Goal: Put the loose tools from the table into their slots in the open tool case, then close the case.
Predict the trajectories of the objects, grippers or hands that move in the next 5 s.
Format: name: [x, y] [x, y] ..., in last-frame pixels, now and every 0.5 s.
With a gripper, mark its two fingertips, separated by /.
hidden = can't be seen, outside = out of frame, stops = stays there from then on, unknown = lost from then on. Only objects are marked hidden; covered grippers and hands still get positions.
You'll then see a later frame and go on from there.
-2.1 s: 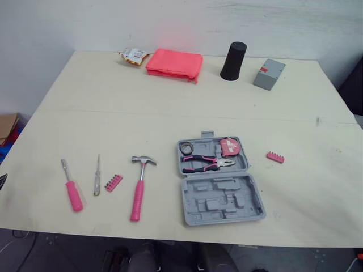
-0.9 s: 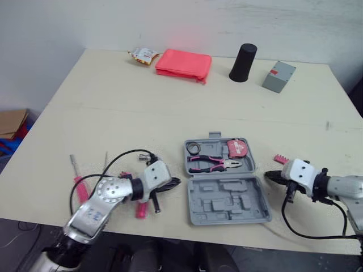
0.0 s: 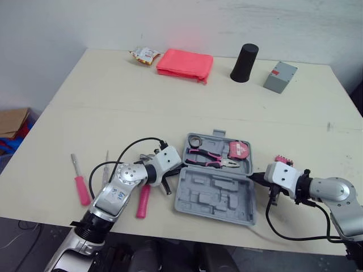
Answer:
clear tester screwdriver: [105, 173] hidden [103, 176] [101, 177] [102, 176] [104, 175] [102, 172] [129, 166] [185, 167] [205, 177] [209, 177]
left gripper: [186, 165]/[187, 168] [170, 169]/[172, 172] [71, 150]/[86, 165] [47, 158]/[75, 171] [59, 162]/[86, 171] [79, 168]/[104, 173] [93, 170]/[109, 172] [128, 165]/[131, 168] [182, 164]/[184, 170] [203, 175]/[206, 179] [206, 175]/[209, 178]
right gripper: [248, 175]/[247, 177] [282, 171]/[282, 173] [357, 172]/[335, 194] [318, 153]/[300, 178] [278, 143]/[264, 173] [261, 145]/[251, 179] [250, 148]/[243, 185] [260, 151]/[253, 187] [277, 158]/[267, 192] [279, 176]/[268, 209] [280, 176]/[267, 208]

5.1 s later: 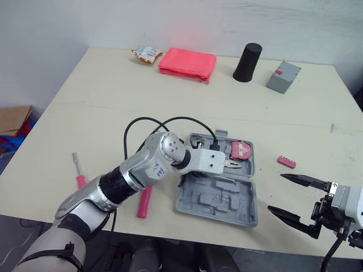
clear tester screwdriver: [209, 176] [208, 177] [211, 179] [210, 180] [210, 180] [210, 180] [209, 179] [209, 179] [209, 179] [209, 182] [209, 185]
left gripper: [206, 174]/[208, 177] [204, 175]/[206, 178] [208, 177]/[210, 180] [207, 178]/[209, 181] [206, 179]/[208, 182] [208, 177]/[210, 183] [216, 168]/[216, 183] [219, 174]/[217, 181] [220, 177]/[217, 180] [220, 180]/[217, 184] [197, 170]/[196, 180]
right gripper: [280, 175]/[267, 207] [281, 173]/[268, 205] [280, 173]/[267, 204] [279, 173]/[266, 204] [278, 173]/[265, 204] [277, 172]/[264, 204] [276, 173]/[263, 205] [278, 173]/[265, 204] [279, 172]/[266, 203] [280, 170]/[266, 201] [304, 171]/[286, 200]

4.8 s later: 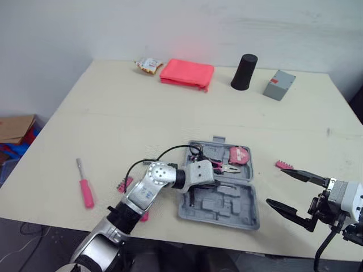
pink-handled hammer: [148, 189] [147, 190] [145, 192] [145, 190] [145, 189] [147, 189] [143, 188] [178, 178] [219, 192] [223, 202] [221, 198]
pink-handled screwdriver: [85, 185] [82, 186] [76, 190] [77, 187] [78, 186] [80, 186] stops
left gripper: [221, 182]/[218, 186] [161, 152]/[164, 171] [0, 170]/[6, 185] [31, 180]/[56, 195] [109, 176]/[134, 189] [138, 192]/[164, 195] [142, 189]/[149, 191] [171, 178]/[175, 187] [208, 187]/[210, 198] [215, 197]/[217, 205] [214, 193]/[216, 201]
right gripper: [280, 169]/[266, 199] [339, 173]/[316, 201] outside [339, 174]/[320, 200] [279, 162]/[269, 193] [263, 168]/[259, 202] [260, 175]/[259, 213] [276, 172]/[271, 209] [291, 183]/[284, 218] [293, 190]/[285, 225] [292, 189]/[283, 224]

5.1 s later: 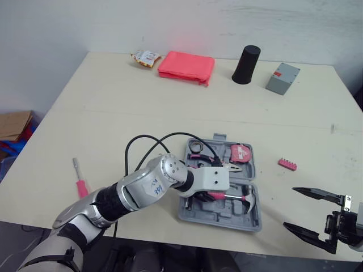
pink bit holder: hidden hidden hidden [125, 183] [126, 184] [126, 186] [124, 187] [121, 188] [119, 188] [117, 189] [116, 189]
pink-handled screwdriver: [81, 185] [82, 185] [83, 184] [84, 184] [86, 185] [86, 187] [84, 188] [81, 189] [78, 191] [75, 192] [73, 193]
left gripper: [214, 192]/[216, 200] [219, 179]/[221, 194] [221, 181]/[222, 193] [222, 195]/[219, 199] [224, 195]/[221, 199] [210, 187]/[210, 195] [181, 167]/[184, 183] [152, 151]/[159, 174] [125, 156]/[140, 176] [98, 161]/[120, 178] [80, 167]/[106, 181]
right gripper: [292, 188]/[283, 223] [291, 187]/[282, 221] [291, 187]/[281, 221] [291, 189]/[280, 222] [290, 189]/[278, 221] [300, 188]/[286, 220] [328, 185]/[310, 215] [346, 180]/[326, 209] [324, 173]/[306, 202] [303, 165]/[287, 195] [283, 160]/[269, 191]

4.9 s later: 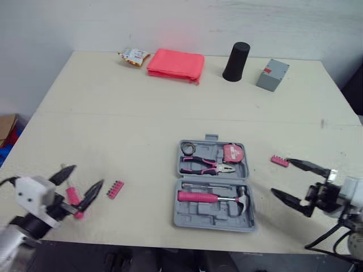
gray tool case: [214, 185] [216, 185] [219, 185] [221, 185] [220, 185] [220, 185] [223, 186] [228, 186] [228, 186] [229, 185] [230, 184]
clear tester screwdriver: [204, 186] [206, 186] [209, 185] [211, 185] [210, 185] [210, 185] [212, 186] [218, 187] [217, 187] [218, 185] [219, 184]
pink-handled hammer: [214, 199] [216, 199] [218, 198] [221, 198] [220, 198] [219, 199] [222, 199] [228, 199] stops
pink bit holder: [115, 189] [119, 187] [123, 185] [127, 183] [150, 185] [188, 197] [188, 202] [196, 203] [199, 205] [201, 205] [203, 204]
pink-handled screwdriver: [72, 193] [76, 190] [80, 188] [83, 185] [80, 186] [78, 187] [81, 186] [85, 184] stops
left gripper: [77, 165]/[104, 180] [92, 171]/[113, 182] [108, 177]/[122, 184] [123, 183]/[131, 186] [147, 182]/[152, 190] [187, 191]/[184, 204] [187, 198]/[187, 206] [195, 200]/[194, 208] [196, 201]/[197, 210] [200, 192]/[202, 207] [206, 180]/[209, 203]
right gripper: [285, 159]/[271, 189] [275, 163]/[263, 195] [264, 168]/[255, 202] [254, 172]/[247, 208] [269, 182]/[261, 218] [289, 195]/[280, 231] [282, 193]/[270, 230] [280, 185]/[267, 219] [280, 184]/[267, 218] [279, 184]/[267, 220] [278, 185]/[267, 222]

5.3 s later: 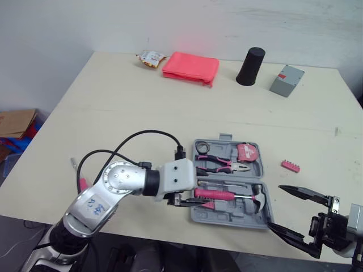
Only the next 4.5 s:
gray tool case: [231, 184] [230, 184] [231, 184] [230, 186] [229, 187] [225, 185] [223, 183] [224, 183] [218, 178] [218, 178]
clear tester screwdriver: [220, 184] [219, 184] [221, 184] [219, 186] [218, 188] [215, 186] [213, 185] [213, 184] [208, 181] [208, 181]
pink-handled hammer: [230, 197] [229, 197] [230, 197] [229, 199] [229, 201] [225, 198] [223, 197] [224, 197] [219, 192] [219, 192]
pink bit holder: [205, 203] [204, 203] [205, 203] [204, 206] [204, 209] [201, 207] [199, 206] [199, 206] [195, 202] [195, 202]
pink-handled screwdriver: [84, 184] [82, 185] [85, 184] [83, 188] [81, 192] [76, 192] [73, 193] [73, 194] [70, 194] [70, 194]
left gripper: [209, 173]/[213, 201] [204, 198]/[202, 202] [203, 198]/[202, 202] [178, 177]/[180, 188] [154, 156]/[159, 175] [86, 153]/[102, 169] [56, 148]/[77, 166] [157, 146]/[165, 174] [176, 161]/[180, 193] [176, 165]/[180, 199]
right gripper: [278, 186]/[267, 223] [278, 183]/[267, 218] [280, 187]/[268, 222] [317, 184]/[299, 214] [355, 182]/[330, 206] [359, 186]/[346, 208] [352, 185]/[345, 204] [307, 162]/[291, 175] [290, 153]/[277, 168] [275, 150]/[266, 166]

